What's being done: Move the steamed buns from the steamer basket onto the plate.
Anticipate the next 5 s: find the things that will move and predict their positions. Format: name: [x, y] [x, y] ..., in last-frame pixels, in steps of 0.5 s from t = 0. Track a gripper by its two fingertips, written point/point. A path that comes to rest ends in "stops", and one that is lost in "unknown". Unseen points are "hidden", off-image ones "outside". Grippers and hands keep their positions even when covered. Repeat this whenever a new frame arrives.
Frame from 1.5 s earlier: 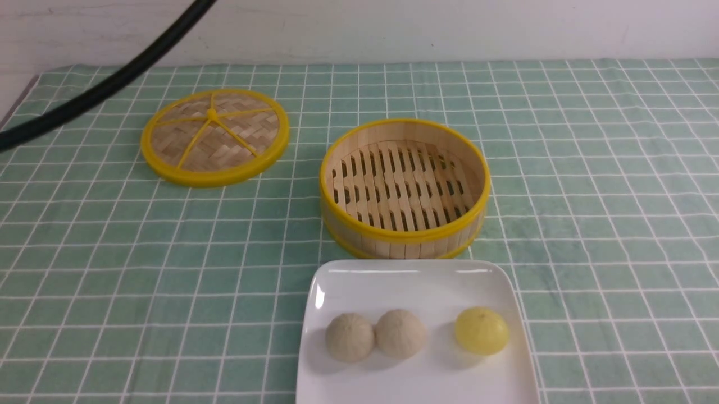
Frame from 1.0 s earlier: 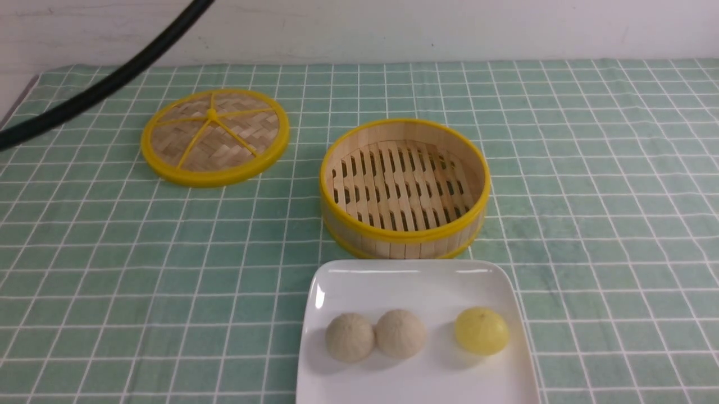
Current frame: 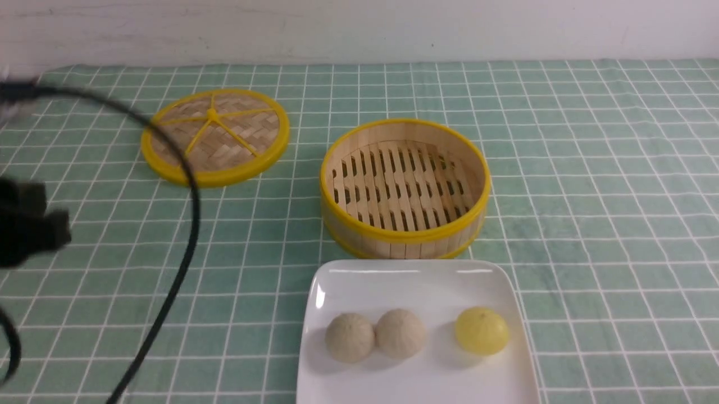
robot's left gripper: outside/[35, 193] outside outside outside outside stops

